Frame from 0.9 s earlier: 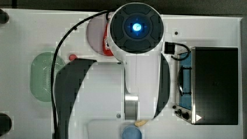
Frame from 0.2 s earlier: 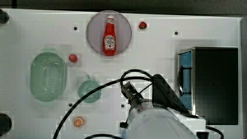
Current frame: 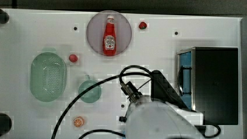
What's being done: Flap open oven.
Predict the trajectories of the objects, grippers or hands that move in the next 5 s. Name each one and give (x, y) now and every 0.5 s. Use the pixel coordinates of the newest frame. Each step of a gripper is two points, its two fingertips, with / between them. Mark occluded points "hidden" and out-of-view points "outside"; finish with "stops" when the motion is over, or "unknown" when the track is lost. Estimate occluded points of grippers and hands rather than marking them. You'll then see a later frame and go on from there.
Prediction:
blue oven door with black handle: (185, 80) (185, 80) (185, 80) (185, 80) (185, 80) (185, 80) (185, 80) (185, 80) (176, 80) (170, 79) (166, 79)
gripper: (145, 109)/(133, 92) (140, 103)/(135, 95) (160, 97)/(154, 91) (194, 93)/(186, 89) (199, 89)/(192, 88) (196, 87)/(189, 86) (193, 84)/(186, 83) (190, 84)/(184, 84) (177, 81)/(170, 81) (164, 78)/(159, 79) (152, 82)/(147, 82)

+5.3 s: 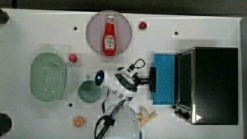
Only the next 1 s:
gripper: (149, 82)/(145, 83) (141, 77)/(136, 75) (135, 70)/(131, 65)

